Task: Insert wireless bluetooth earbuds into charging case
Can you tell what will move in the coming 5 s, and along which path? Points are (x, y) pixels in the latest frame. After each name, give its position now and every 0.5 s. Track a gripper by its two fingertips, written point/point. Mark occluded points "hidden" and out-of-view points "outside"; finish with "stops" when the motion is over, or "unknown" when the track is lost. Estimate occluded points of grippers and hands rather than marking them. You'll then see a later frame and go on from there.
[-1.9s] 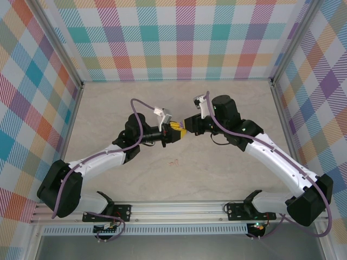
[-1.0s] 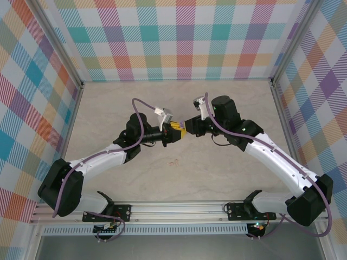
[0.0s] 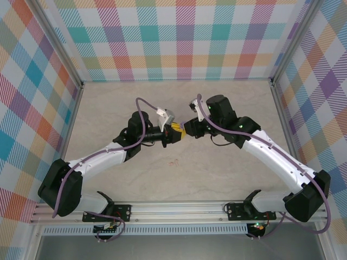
purple charging case: (184, 128) (185, 129) (185, 129) (185, 128) (184, 127) (185, 128) (185, 129) (188, 131) (190, 133) (189, 119) (186, 116)
robot's left gripper: (185, 129)/(186, 132) (185, 131)/(187, 133) (185, 130)/(186, 133) (185, 129)/(186, 132) (184, 128)/(185, 131) (185, 130)/(186, 133) (185, 130)/(186, 132) (187, 133)/(188, 136) (190, 133)/(190, 136) (187, 120)/(189, 121) (184, 112)/(186, 112)
robot's right gripper: (185, 124)/(189, 123) (183, 126)/(187, 124) (183, 126)/(188, 123) (184, 125)/(191, 121) (188, 123)/(193, 121) (184, 124)/(190, 122) (199, 116)/(205, 115) (195, 122)/(199, 121) (193, 122)/(196, 121) (203, 121)/(208, 121) (207, 123)/(213, 123)

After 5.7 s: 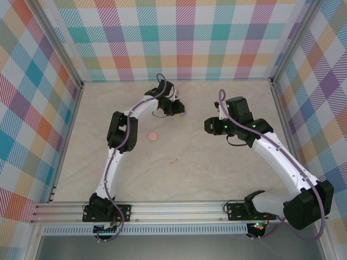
pink charging case: (153, 136) (153, 136) (153, 136) (153, 136) (153, 136) (154, 137) (157, 137) hidden hidden hidden (184, 142)
robot's left gripper: (181, 112)/(184, 112) (173, 111)/(183, 110) (151, 107)/(164, 107) (139, 129)/(153, 128) (146, 134)/(161, 135) (149, 136)/(161, 137) (156, 136)/(165, 137) (177, 140)/(186, 141) (176, 140)/(191, 142) (159, 130)/(171, 128) (165, 140)/(174, 137)
robot's right gripper: (207, 124)/(213, 123) (207, 124)/(214, 124) (205, 126)/(213, 125) (203, 127)/(211, 127) (203, 128)/(211, 127) (202, 128)/(211, 128) (203, 129)/(212, 128) (205, 131)/(214, 131) (206, 133)/(215, 133) (201, 135)/(211, 136) (193, 138)/(200, 139)

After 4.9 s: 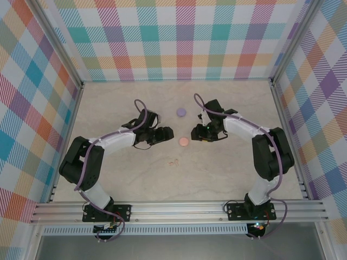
pink charging case: (184, 142) (184, 142) (184, 142) (184, 142) (184, 142) (184, 142) (183, 143) (183, 128) (184, 118) (185, 120) (186, 121)
robot's left gripper: (163, 139)/(173, 136) (171, 143)/(179, 140) (176, 142)/(183, 139) (180, 142)/(186, 139) (181, 142)/(186, 139) (183, 142)/(187, 140) (184, 143)/(187, 141) (182, 120)/(184, 119) (183, 115)/(184, 116) (187, 119)/(188, 120) (187, 119)/(188, 121)
robot's right gripper: (194, 138)/(201, 138) (190, 138)/(195, 139) (189, 139)/(192, 140) (188, 139)/(191, 140) (188, 139)/(191, 140) (188, 139)/(191, 140) (191, 138)/(195, 140) (198, 117)/(203, 118) (193, 119)/(196, 118) (188, 120)/(190, 118) (187, 121)/(189, 119)

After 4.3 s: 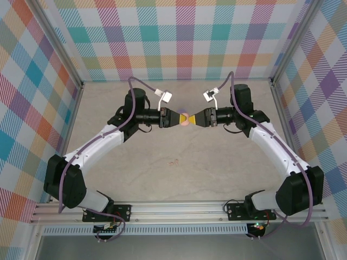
robot's left gripper: (184, 118)/(186, 119) (187, 119)/(188, 121) (186, 119)/(187, 121) (185, 119)/(187, 121) (185, 120)/(187, 122) (185, 121)/(187, 123) (185, 122)/(186, 124) (186, 124)/(187, 125) (188, 120)/(189, 123) (186, 123)/(187, 126) (189, 125)/(189, 129)

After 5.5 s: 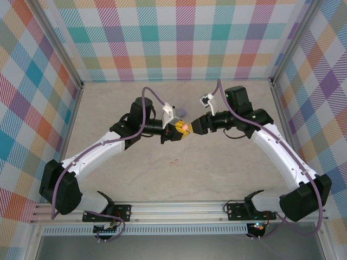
pink charging case: (187, 128) (187, 130) (188, 131) (188, 128) (185, 127) (177, 130) (174, 132) stops
pink earbud: (177, 162) (177, 162) (177, 162) (177, 162) (177, 162) (177, 162) (177, 162) (177, 162) (177, 162) (182, 161) (191, 155)
robot's left gripper: (188, 129)/(189, 133) (188, 131)/(188, 134) (188, 134)/(188, 138) (188, 131)/(188, 135) (184, 129)/(185, 132) (176, 132)/(177, 136) (173, 134)/(174, 139) stops
robot's right gripper: (190, 125)/(196, 121) (191, 123)/(198, 118) (190, 122)/(197, 118) (196, 117)/(206, 113) (201, 123)/(212, 121) (191, 145)/(200, 144) (179, 155)/(185, 154) (174, 158)/(180, 157) (175, 159)/(180, 158) (183, 154)/(185, 154) (189, 152)/(194, 151)

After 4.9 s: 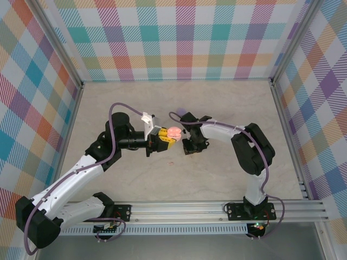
pink charging case: (174, 134) (174, 134) (174, 134) (174, 134) (173, 132) (173, 131) (174, 127) (175, 124) (176, 121) stops
pink earbud: (191, 155) (192, 155) (193, 155) (192, 154) hidden hidden hidden (187, 116) (182, 118) (179, 118) (179, 118)
robot's left gripper: (174, 136)/(174, 140) (174, 136)/(174, 140) (173, 136)/(174, 140) (173, 136)/(174, 140) (173, 133)/(174, 137) (173, 133)/(174, 137) (173, 131)/(174, 135) (176, 126)/(178, 130) (178, 124)/(180, 128) (179, 122)/(181, 125) (179, 121)/(181, 125)
robot's right gripper: (189, 152)/(193, 151) (189, 153)/(194, 152) (190, 153)/(194, 152) (191, 152)/(193, 152) (192, 146)/(194, 146) (194, 128)/(196, 128) (195, 120)/(197, 120) (191, 110)/(193, 109) (184, 112)/(185, 110) (182, 112)/(183, 110) (181, 112)/(183, 111)

